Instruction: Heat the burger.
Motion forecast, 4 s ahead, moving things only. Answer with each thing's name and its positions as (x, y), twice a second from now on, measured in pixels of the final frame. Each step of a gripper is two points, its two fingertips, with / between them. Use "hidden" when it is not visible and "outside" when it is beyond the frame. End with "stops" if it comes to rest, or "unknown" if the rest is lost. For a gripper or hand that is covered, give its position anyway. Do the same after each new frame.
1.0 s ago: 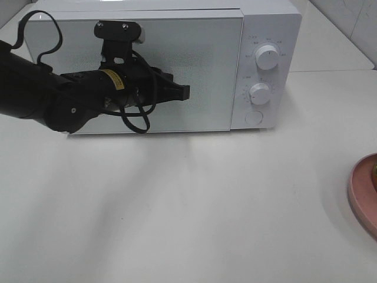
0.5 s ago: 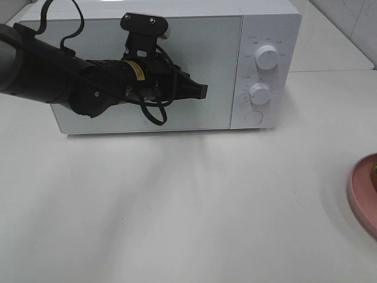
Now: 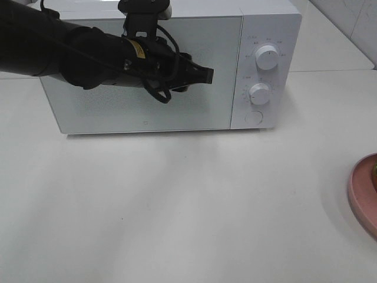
black robot gripper: (212, 77)/(181, 83) (201, 121)/(154, 111) (147, 159)/(91, 142) (90, 173)/(31, 157) (11, 113)/(0, 103) outside outside outside outside

